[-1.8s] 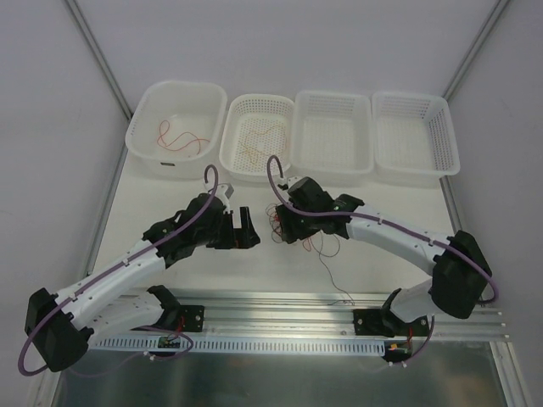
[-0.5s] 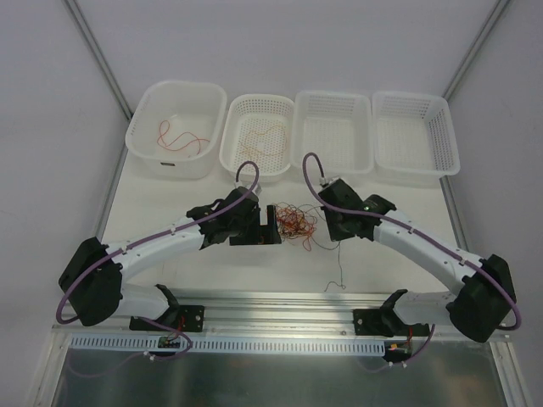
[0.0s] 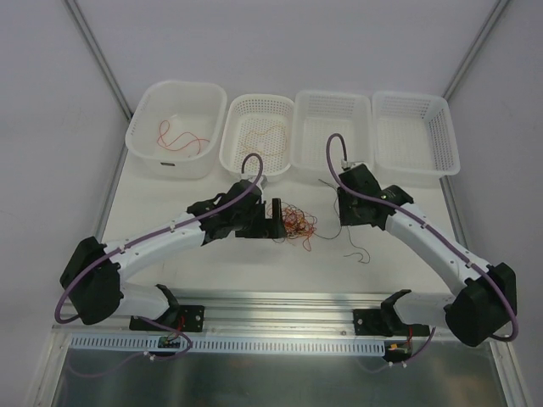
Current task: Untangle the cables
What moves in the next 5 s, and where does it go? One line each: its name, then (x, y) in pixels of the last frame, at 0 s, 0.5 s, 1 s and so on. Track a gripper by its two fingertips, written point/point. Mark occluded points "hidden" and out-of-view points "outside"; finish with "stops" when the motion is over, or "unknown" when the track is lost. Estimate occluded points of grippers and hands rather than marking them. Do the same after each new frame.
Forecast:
tangled red and black cable bundle: (294, 225) (294, 225) (294, 225) (294, 225) (289, 224) (288, 225) (308, 230) (339, 238) (347, 244) (352, 244) (356, 241)
thin orange cable: (292, 222) (292, 222) (292, 222) (292, 222) (287, 221) (283, 219) (292, 216) (253, 201) (219, 195) (184, 198) (148, 202)
thin red cable: (296, 226) (296, 226) (296, 226) (296, 226) (291, 225) (288, 225) (307, 230) (335, 238) (342, 244) (346, 243) (352, 243)
robot's left gripper: (260, 232)/(286, 233) (291, 197)/(311, 201) (295, 210)/(306, 214) (297, 213)/(298, 213) (296, 202)/(297, 202) (293, 202)/(294, 202) (261, 181)/(262, 181) (186, 168)/(187, 168) (168, 173)/(170, 172) (112, 170)/(114, 169) (131, 166)/(132, 166)
robot's right gripper: (346, 219)/(358, 218) (341, 227)/(370, 230) (344, 233)/(373, 238) (337, 236)/(365, 240) (305, 223)/(326, 229) (294, 226)/(302, 228) (326, 227)/(326, 227) (369, 235)/(369, 235) (375, 241)/(375, 241) (382, 239)/(382, 239) (379, 237)/(382, 238)

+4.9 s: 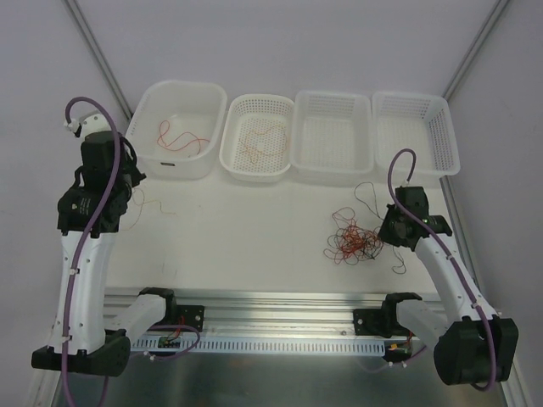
tangled red and black cable bundle: (356, 241) (356, 244) (356, 244) (356, 244) (356, 244) (356, 244) (356, 244) (356, 244) (332, 244) (321, 242) (320, 242)
thin orange cable: (141, 206) (199, 171) (211, 141) (237, 105) (250, 118) (255, 137) (255, 141) stops
thin red cable: (352, 242) (355, 246) (355, 246) (355, 246) (355, 246) (355, 246) (355, 246) (355, 246) (330, 245) (320, 243) (319, 242)
robot's left gripper: (126, 169)/(127, 168) (157, 135)/(158, 134) (179, 77)/(180, 77) (196, 33)/(197, 32) (222, 53)/(223, 52) (254, 106)/(255, 106) (234, 120)/(261, 116) (236, 157)/(264, 156) (243, 224)/(270, 224) (262, 231)/(289, 232) (285, 233)/(312, 234)
robot's right gripper: (381, 238)/(382, 238) (358, 229)/(385, 237) (355, 228)/(382, 235) (354, 229)/(381, 235) (354, 229)/(381, 235) (353, 230)/(380, 237) (354, 233)/(382, 239) (352, 240)/(379, 246) (319, 256)/(338, 254) (330, 230)/(346, 229) (335, 233)/(345, 233)

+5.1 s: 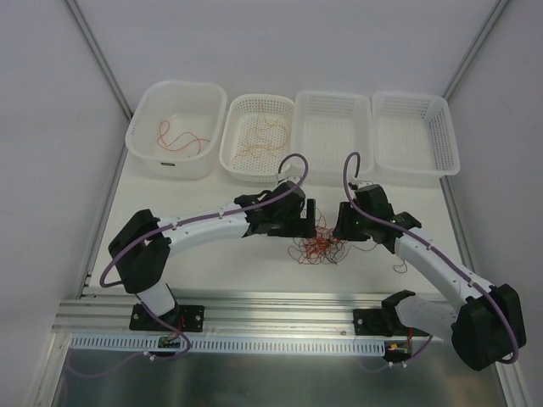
tangled red and black cable bundle: (320, 242) (317, 243) (305, 236) (271, 229) (241, 226) (224, 223) stops
thin red cable: (319, 242) (318, 244) (314, 231) (314, 213) (332, 207) (336, 206) (302, 219) (288, 230) (278, 227) (269, 225) (266, 228)
robot's left gripper: (288, 233)/(315, 234) (301, 241)/(323, 242) (292, 239)/(300, 239) (249, 229)/(257, 228) (213, 227)/(220, 225) (189, 227)/(197, 224) (178, 209)/(202, 202) (180, 189)/(210, 188) (196, 184)/(227, 189) (210, 190)/(240, 196) (232, 201)/(257, 210)
robot's right gripper: (334, 234)/(342, 234) (336, 235)/(336, 235) (350, 215)/(350, 215) (388, 193)/(388, 193) (431, 189)/(431, 189) (455, 188)/(455, 188) (365, 188)/(365, 188) (323, 194)/(323, 194) (284, 193)/(284, 193) (266, 188)/(266, 188) (259, 187)/(259, 187)

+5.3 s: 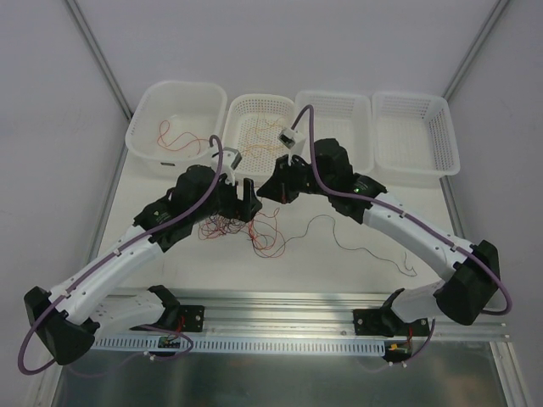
tangled red and black cable bundle: (227, 221) (227, 221) (227, 221) (227, 220) (227, 220) (228, 220) (241, 217) (291, 211) (321, 220) (317, 226) (316, 226)
thin red cable: (266, 230) (264, 227) (259, 212) (247, 198) (242, 195) (241, 196) (239, 195) (238, 187) (252, 199) (259, 236) (256, 232)
robot's left gripper: (238, 195)/(262, 204) (257, 202)/(261, 203) (254, 191)/(255, 191) (239, 165)/(240, 165) (234, 167)/(235, 167) (247, 177)/(248, 178) (232, 180)/(233, 181) (190, 172)/(192, 172) (188, 184)/(190, 183) (185, 219)/(186, 219) (189, 213)/(191, 213)
robot's right gripper: (258, 192)/(258, 192) (259, 189)/(259, 189) (281, 194)/(292, 190) (285, 220)/(296, 217) (260, 217)/(273, 218) (238, 214)/(253, 216) (253, 217)/(254, 217) (312, 200)/(313, 200) (347, 218)/(352, 220) (353, 232)/(362, 234) (320, 237)/(340, 239)

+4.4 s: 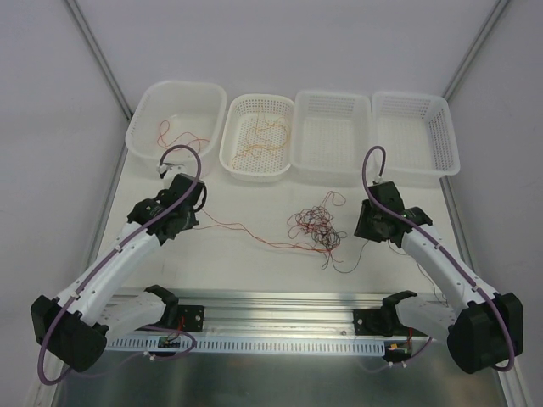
tangled red and black cable bundle: (317, 226) (316, 226) (316, 224) (352, 221) (350, 220) (346, 229) (342, 240) (339, 250) stops
thin red cable: (260, 237) (256, 233) (251, 224) (195, 187) (160, 214) (159, 204) (167, 182) (171, 157) (167, 150) (169, 148) (171, 146)
robot's left gripper: (183, 219)/(184, 219) (190, 213)/(191, 213) (170, 197)/(172, 196) (108, 160)/(110, 159) (130, 139)/(131, 138) (141, 129)/(142, 129) (144, 119)/(145, 119) (137, 97)/(139, 97) (135, 89)/(137, 89) (137, 86)/(138, 86) (143, 87)/(145, 87)
robot's right gripper: (356, 233)/(362, 234) (320, 236)/(341, 237) (326, 238)/(333, 238) (368, 227)/(369, 227) (363, 224)/(364, 225) (344, 225)/(359, 228) (337, 223)/(364, 226) (337, 225)/(364, 226) (336, 223)/(363, 224) (336, 222)/(363, 222) (334, 219)/(361, 220)

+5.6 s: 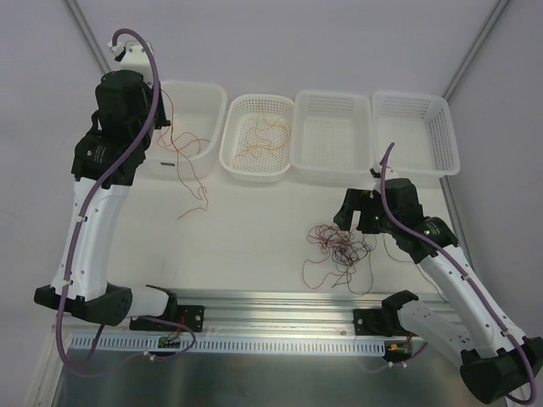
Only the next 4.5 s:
robot's left gripper: (154, 101)/(156, 101) (149, 102)/(150, 102) (146, 97)/(148, 97) (167, 114)/(168, 113) (175, 127)/(177, 126) (168, 127)/(187, 123) (153, 123)/(183, 113) (151, 173)/(181, 162) (160, 197)/(188, 186) (164, 187)/(189, 177)
robot's right gripper: (335, 218)/(363, 220) (336, 225)/(363, 226) (336, 227)/(363, 226) (336, 228)/(363, 227) (335, 228)/(363, 228) (335, 230)/(363, 229) (334, 230)/(362, 229) (336, 231)/(363, 229) (336, 235)/(363, 233) (336, 235)/(364, 234)

